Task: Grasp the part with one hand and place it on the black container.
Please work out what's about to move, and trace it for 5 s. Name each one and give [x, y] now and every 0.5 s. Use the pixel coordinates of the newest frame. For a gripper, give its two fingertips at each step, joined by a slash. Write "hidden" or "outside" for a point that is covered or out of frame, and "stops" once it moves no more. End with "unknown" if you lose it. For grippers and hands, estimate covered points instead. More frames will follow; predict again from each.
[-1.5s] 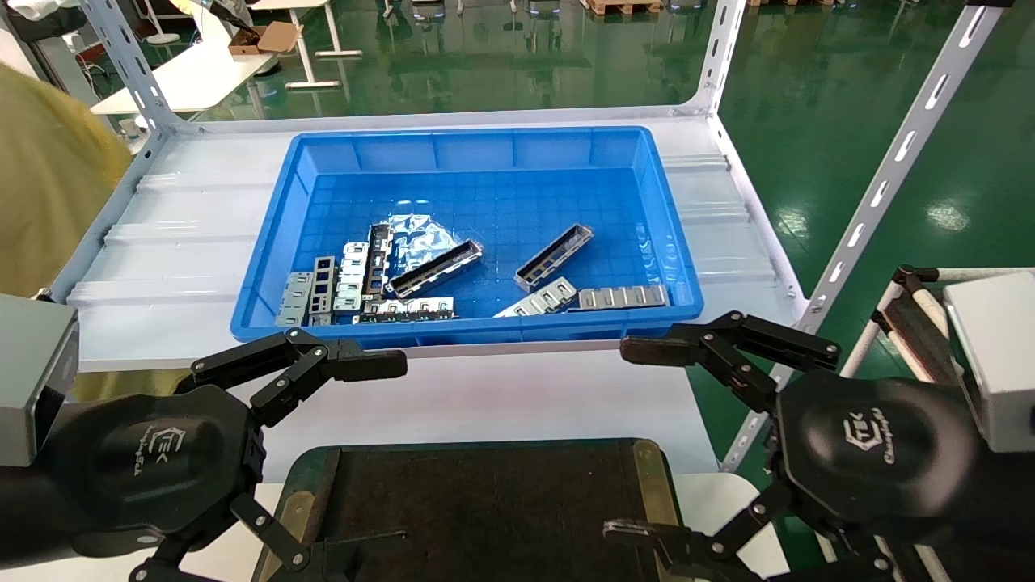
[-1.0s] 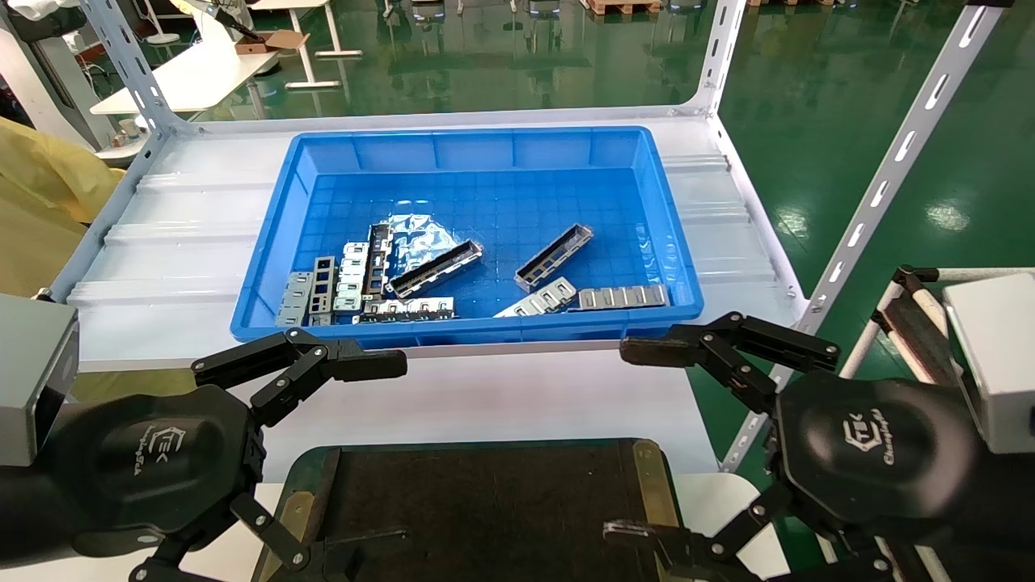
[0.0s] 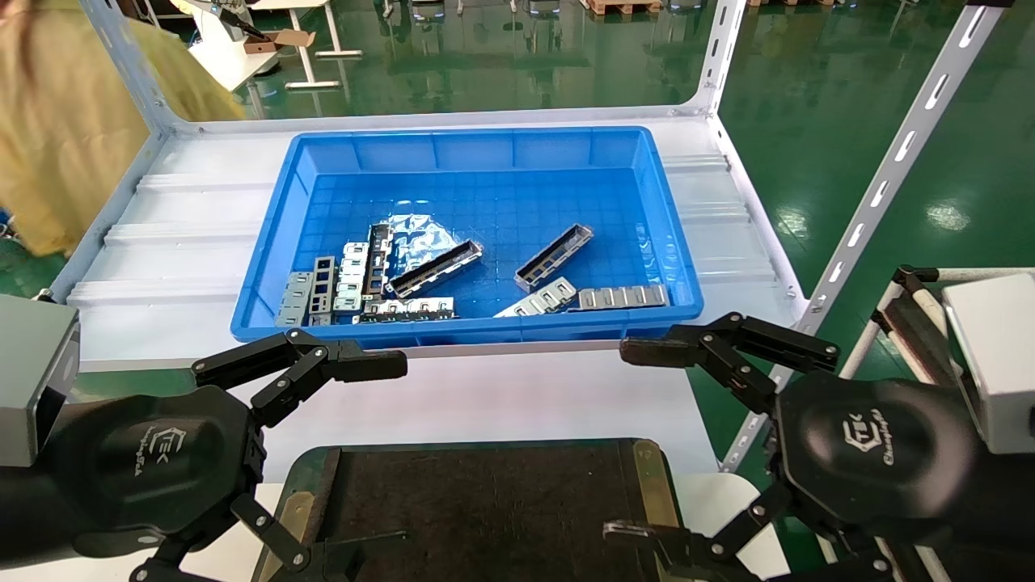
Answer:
robot's left gripper: [345, 522]/[354, 372] [347, 510]/[353, 364] [381, 437]/[369, 319] [435, 338]/[406, 251] [486, 257]/[448, 191] [541, 227]/[501, 173] [552, 232]/[510, 187] [542, 253]/[501, 212] [538, 259]/[498, 221] [532, 259]/[500, 232] [521, 259]/[507, 248]
robot's right gripper: [628, 509]/[635, 368] [628, 509]/[635, 368] [628, 508]/[635, 368] [628, 508]/[635, 368] [628, 508]/[635, 368] [628, 508]/[635, 368] [628, 508]/[635, 368] [628, 508]/[635, 368] [626, 506]/[633, 370] [615, 487]/[623, 381] [604, 453]/[608, 406]

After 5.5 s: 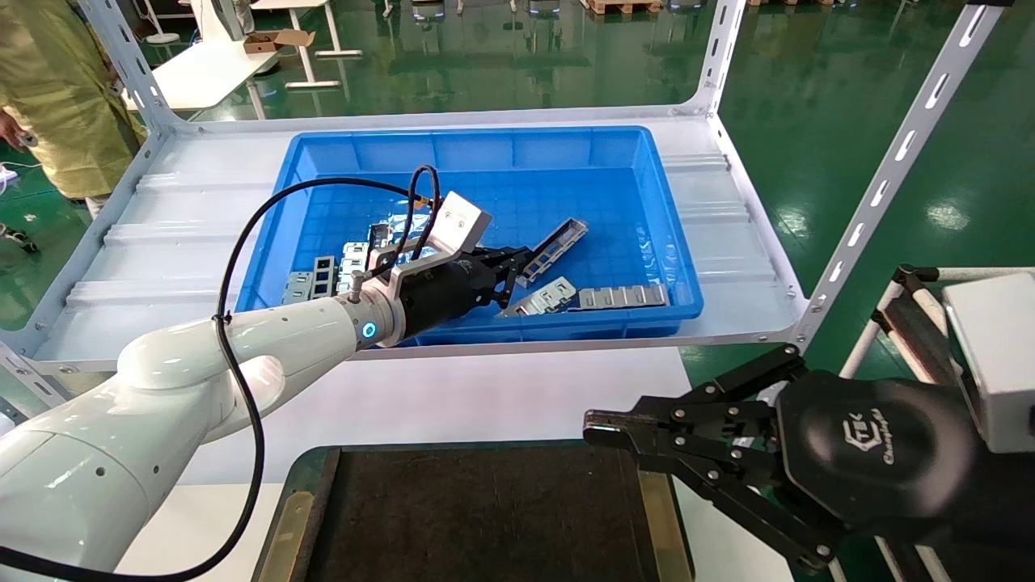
silver metal slotted part: [551, 252] [560, 209] [582, 198] [615, 243] [632, 346] [615, 469] [584, 528] [555, 520] [529, 508] [519, 501] [519, 513]
robot's left gripper: [518, 249]/[515, 246] [524, 209]/[521, 208] [532, 178]/[530, 176] [550, 226]/[548, 224] [556, 335]/[554, 332] [553, 458]/[551, 455] [535, 530]/[533, 528] [516, 533]/[513, 532] [499, 526]/[496, 526] [489, 524]/[487, 524] [491, 534]/[488, 533]

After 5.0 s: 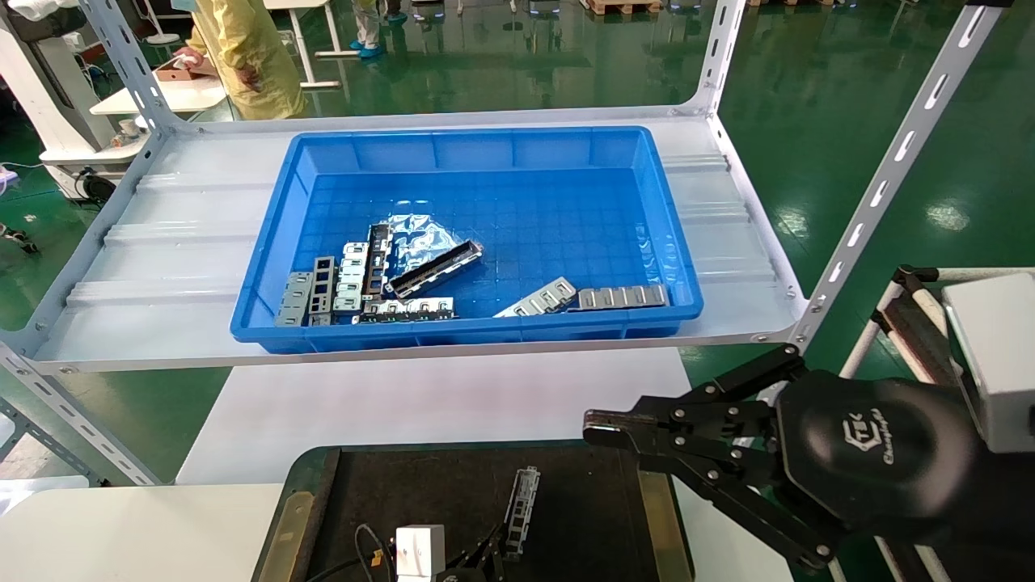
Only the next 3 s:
robot's left gripper: [491, 534]/[488, 533] [494, 541]/[491, 540] [495, 528]/[488, 527] [491, 497]/[465, 494] [496, 506]/[454, 487] [476, 543]/[435, 499] outside/[423, 524]
robot's right gripper: [603, 432]/[604, 425] [603, 432]/[604, 425] [603, 438]/[605, 420] [607, 465]/[613, 397] [620, 495]/[627, 376] [627, 508]/[635, 368] [628, 509]/[635, 368]

